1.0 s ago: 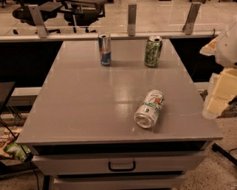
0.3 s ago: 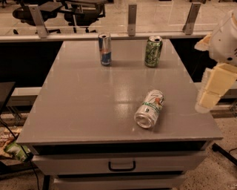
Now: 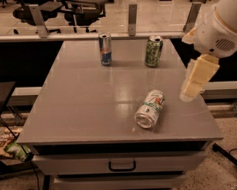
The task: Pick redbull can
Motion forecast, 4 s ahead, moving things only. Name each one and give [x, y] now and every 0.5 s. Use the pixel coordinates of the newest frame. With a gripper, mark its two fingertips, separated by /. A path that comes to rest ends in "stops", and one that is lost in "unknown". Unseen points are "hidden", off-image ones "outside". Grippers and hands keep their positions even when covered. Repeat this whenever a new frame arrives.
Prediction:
robot gripper: [186, 98]/[184, 88] [161, 80]/[161, 71] [137, 60]/[138, 53] [117, 53]/[120, 47] [103, 53]/[107, 47] [99, 53]/[105, 48] [94, 54]/[103, 49] [97, 51]/[105, 47] [97, 47]/[105, 44]

